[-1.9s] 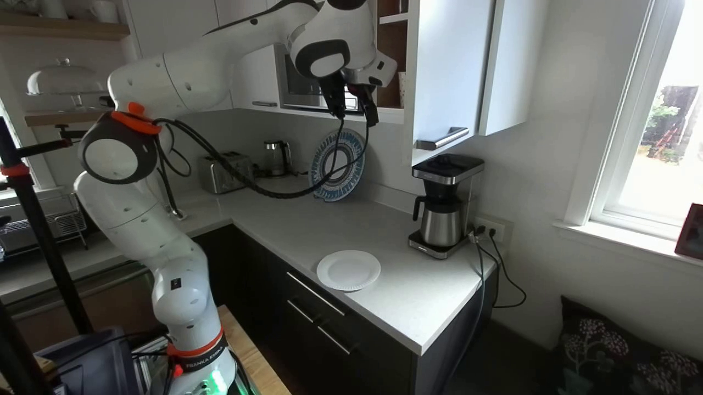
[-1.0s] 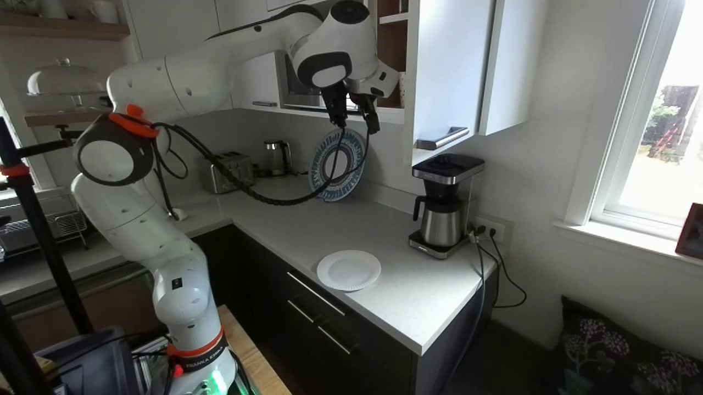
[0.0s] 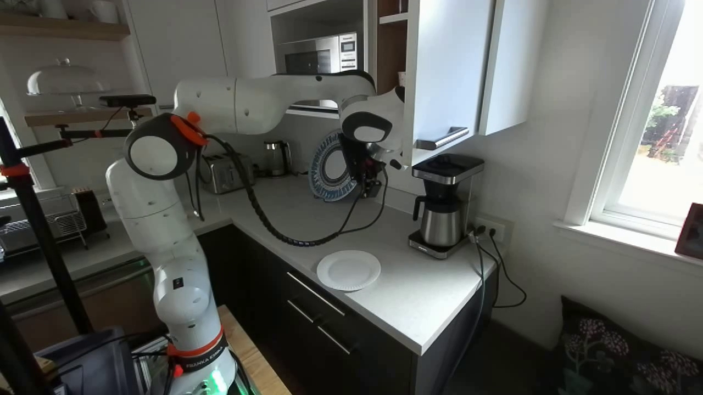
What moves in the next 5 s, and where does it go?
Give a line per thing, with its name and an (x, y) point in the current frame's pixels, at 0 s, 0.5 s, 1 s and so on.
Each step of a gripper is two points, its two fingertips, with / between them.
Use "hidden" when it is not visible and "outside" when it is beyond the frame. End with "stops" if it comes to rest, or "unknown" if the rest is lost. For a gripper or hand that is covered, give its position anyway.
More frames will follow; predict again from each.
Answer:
white plate: (348, 270) (348, 270) (348, 270) (348, 270) (348, 270) (348, 270) (348, 270) (347, 268) (346, 262) (344, 255) (342, 248)
gripper: (363, 199)/(356, 176) (357, 227)/(348, 204) (357, 229)/(347, 207) (361, 248)/(345, 228) (368, 264)/(348, 248) (370, 277)/(349, 261) (371, 287)/(351, 269) (370, 286)/(352, 267) (366, 282)/(355, 269) (359, 275)/(358, 273) (357, 251)/(357, 251)

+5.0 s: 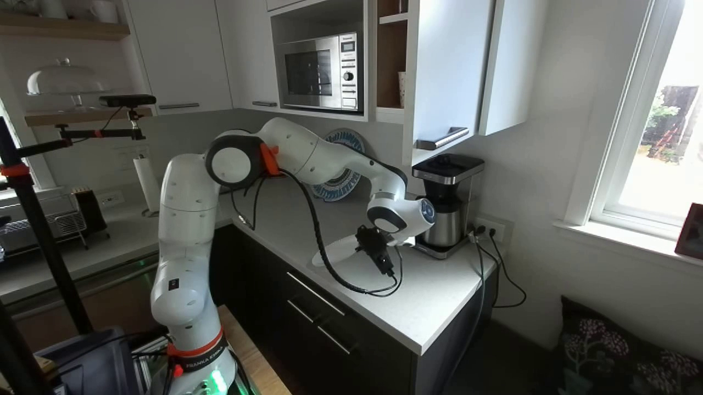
white plate: (342, 248) (340, 234) (339, 220) (338, 206) (343, 196) (349, 187) (355, 168) (360, 134) (367, 103) (377, 74) (386, 52)
gripper: (357, 251)/(357, 251) (351, 224)/(351, 223) (346, 209)/(346, 209) (349, 198)/(349, 198) (354, 179)/(354, 179) (352, 177)/(352, 177) (355, 164)/(355, 164) (357, 130)/(357, 130) (360, 96)/(360, 96) (369, 69)/(369, 69) (380, 47)/(380, 46)

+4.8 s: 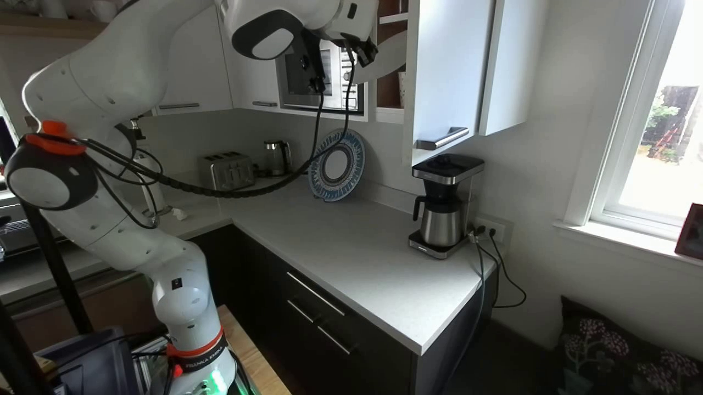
white plate: (383, 57) (391, 45) (401, 42) (410, 46) hidden hidden hidden hidden hidden hidden hidden
gripper: (375, 54)/(375, 54) (388, 40)/(387, 40) (391, 43)/(391, 43) (394, 53)/(394, 53) (396, 58)/(396, 58) (406, 54)/(406, 54) (413, 60)/(413, 60) (417, 61)/(417, 60) (419, 64)/(419, 64) (419, 70)/(420, 64) (419, 71)/(421, 46)

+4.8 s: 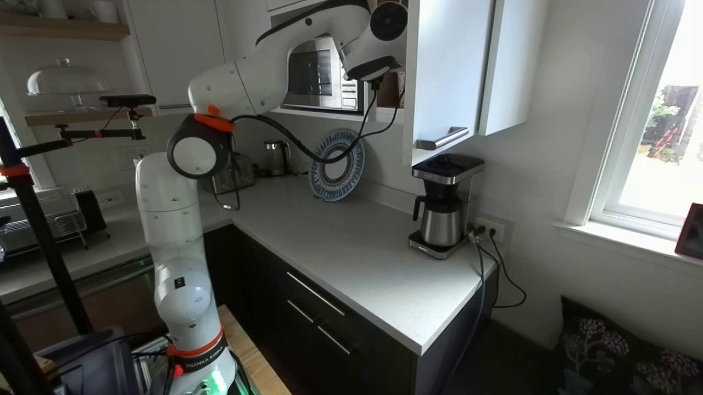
gripper: (420, 72)/(421, 55) (416, 73)/(418, 41) (405, 86)/(408, 57) (388, 96)/(389, 73) (375, 96)/(371, 85) (369, 90)/(363, 92) (370, 86)/(362, 91) (376, 78)/(360, 90) (392, 71)/(364, 81) (410, 69)/(374, 77) (426, 63)/(385, 71)

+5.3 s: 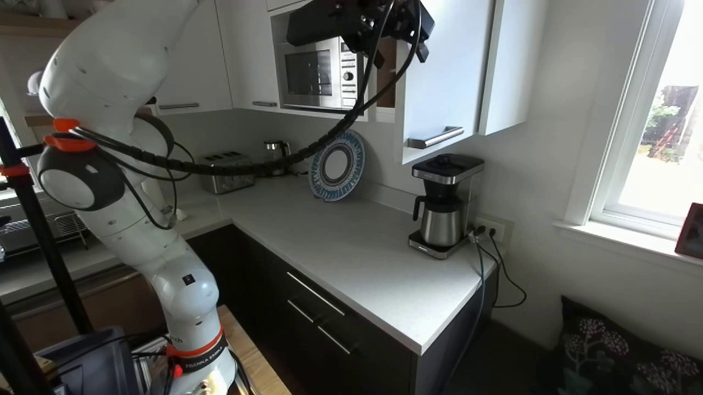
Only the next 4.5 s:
white cabinet door with metal handle: (445, 70) (430, 69) (418, 68) (413, 66) (410, 65) (413, 63) (417, 62) (422, 61) (427, 60) (428, 60)
gripper: (427, 62)/(385, 68) (399, 60)/(360, 60) (367, 56)/(335, 49) (350, 56)/(322, 46) (347, 56)/(321, 47) (348, 58)/(323, 48) (350, 56)/(325, 47) (353, 51)/(327, 44) (361, 42)/(332, 40) (362, 38)/(332, 38)

